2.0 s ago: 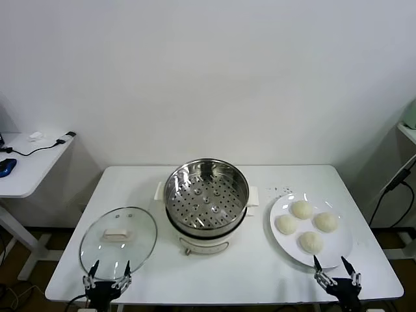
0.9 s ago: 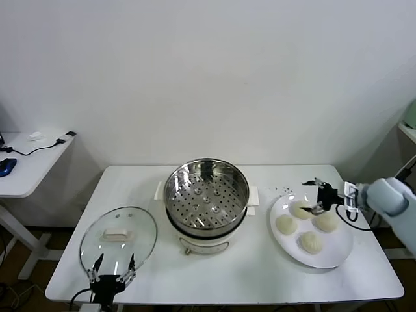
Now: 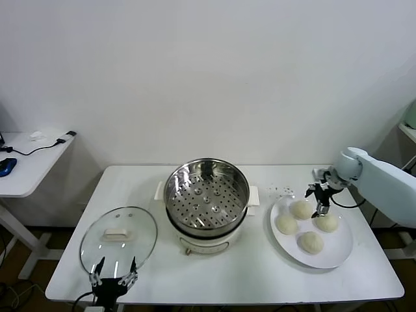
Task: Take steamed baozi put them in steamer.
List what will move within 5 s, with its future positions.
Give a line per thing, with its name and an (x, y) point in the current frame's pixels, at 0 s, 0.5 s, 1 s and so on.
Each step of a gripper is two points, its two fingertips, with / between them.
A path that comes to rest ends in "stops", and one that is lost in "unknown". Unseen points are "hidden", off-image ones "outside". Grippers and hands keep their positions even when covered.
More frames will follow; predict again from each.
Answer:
white baozi: (302, 209) (302, 209) (302, 208) (276, 176) (231, 160) (210, 173) (209, 179) (208, 182) stops
robot's left gripper: (104, 255)/(134, 255) (109, 255)/(138, 255) (108, 253)/(138, 253) (106, 249)/(136, 249) (108, 247)/(139, 247) stops
robot's right gripper: (306, 200)/(312, 220) (303, 202)/(307, 222) (303, 201)/(306, 216) (267, 155)/(274, 172) (206, 161)/(224, 171) (203, 174)/(221, 179) (201, 179)/(219, 184) (199, 173)/(222, 180) (236, 145)/(257, 161) (290, 185)/(302, 208) (294, 211)/(301, 234)

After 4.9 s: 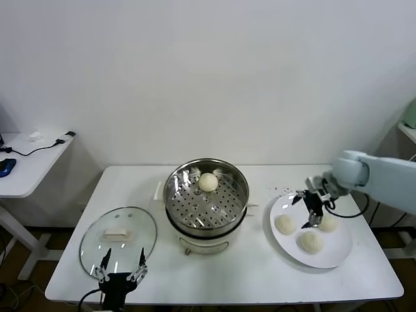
white baozi: (286, 224) (286, 224) (288, 222) (273, 209) (230, 187) (200, 180) (187, 196) (185, 199) stops
robot's left gripper: (110, 247)/(141, 246) (110, 248)/(141, 247) (111, 248)/(142, 247) (115, 247)/(146, 246) (117, 244)/(149, 244) (115, 244)/(147, 243) (117, 244)/(149, 243) (118, 244)/(151, 243) (119, 243)/(151, 243) (122, 244)/(153, 243) (125, 246)/(157, 246)
robot's right gripper: (294, 209)/(302, 232) (288, 213)/(293, 235) (286, 218)/(290, 235) (286, 186)/(290, 202) (226, 158)/(230, 176) (192, 178)/(195, 195) (185, 191)/(188, 209) (187, 183)/(191, 206) (245, 162)/(252, 185) (305, 204)/(314, 229) (317, 229)/(323, 254)

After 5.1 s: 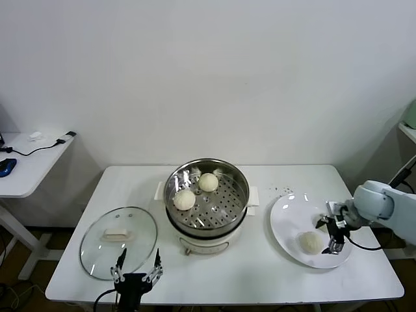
white baozi: (311, 242) (311, 242) (312, 242) (292, 197) (238, 177) (212, 204) (203, 217) stops
robot's right gripper: (317, 230)/(323, 255) (310, 231)/(316, 255) (312, 235)/(317, 254) (293, 188)/(302, 206) (222, 175)/(241, 188) (196, 207)/(217, 212) (194, 221)/(214, 224) (190, 212)/(216, 217) (223, 163)/(247, 177) (300, 170)/(314, 191) (323, 201)/(332, 223)

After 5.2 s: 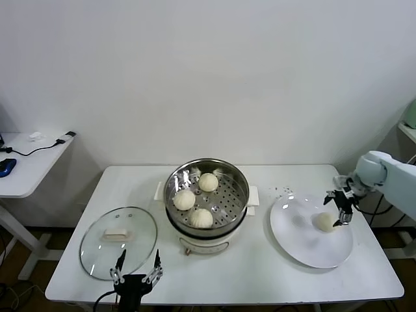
white baozi: (326, 222) (326, 222) (324, 211) (287, 188) (239, 170) (229, 193) (228, 196) (226, 198) stops
robot's left gripper: (125, 248)/(156, 247) (126, 249)/(158, 248) (128, 248)/(160, 248) (133, 248)/(164, 248) (132, 248)/(164, 248) (130, 246)/(162, 246) (130, 246)/(161, 245) (129, 245)/(160, 245) (122, 239)/(154, 239) (111, 234)/(143, 234) (97, 228)/(130, 229)
robot's right gripper: (326, 207)/(334, 229) (326, 212)/(333, 233) (326, 211)/(330, 226) (288, 163)/(292, 179) (238, 168)/(241, 186) (233, 187)/(235, 204) (229, 188)/(231, 209) (224, 178)/(225, 201) (231, 118)/(220, 139) (297, 123)/(277, 136) (331, 173)/(306, 178)

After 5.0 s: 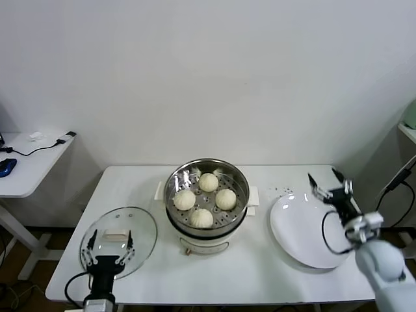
glass lid with white handle: (118, 243) (118, 243) (118, 243) (118, 243) (118, 243) (118, 243) (115, 240) (105, 233) (129, 209) (153, 186) (183, 188)
robot's left gripper: (97, 228)/(130, 229) (77, 223)/(109, 227) (90, 229)/(109, 238) (101, 230)/(113, 241) (105, 223)/(115, 235) (107, 220)/(113, 231) (109, 223)/(111, 226) (98, 215)/(99, 216) (80, 174)/(81, 175) (139, 163)/(141, 165) (182, 165)/(182, 167)
robot's right gripper: (331, 173)/(306, 178) (326, 226)/(301, 227) (327, 242)/(301, 242) (333, 248)/(306, 247) (336, 252)/(309, 250) (336, 252)/(308, 250) (334, 253)/(307, 251) (335, 251)/(308, 249) (336, 244)/(308, 243) (331, 243)/(304, 243) (331, 246)/(304, 246)

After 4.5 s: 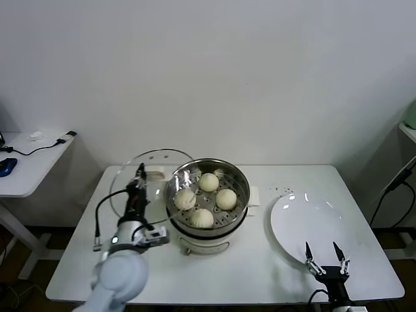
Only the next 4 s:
glass lid with white handle: (153, 186) (183, 188) (210, 190) (210, 192) stops
robot's left gripper: (139, 163)/(141, 165) (182, 165)/(182, 167) (199, 168)/(199, 169) (202, 170)/(203, 172) (200, 172)/(200, 174) (201, 173)/(201, 175) (204, 169)/(207, 181) (191, 162)/(210, 181) (129, 175)/(160, 182)
robot's right gripper: (331, 243)/(304, 243) (331, 246)/(304, 246) (331, 248)/(303, 248) (329, 249)/(302, 248) (330, 248)/(302, 247) (328, 248)/(301, 248) (324, 248)/(297, 249) (322, 245)/(295, 246) (327, 241)/(300, 240)

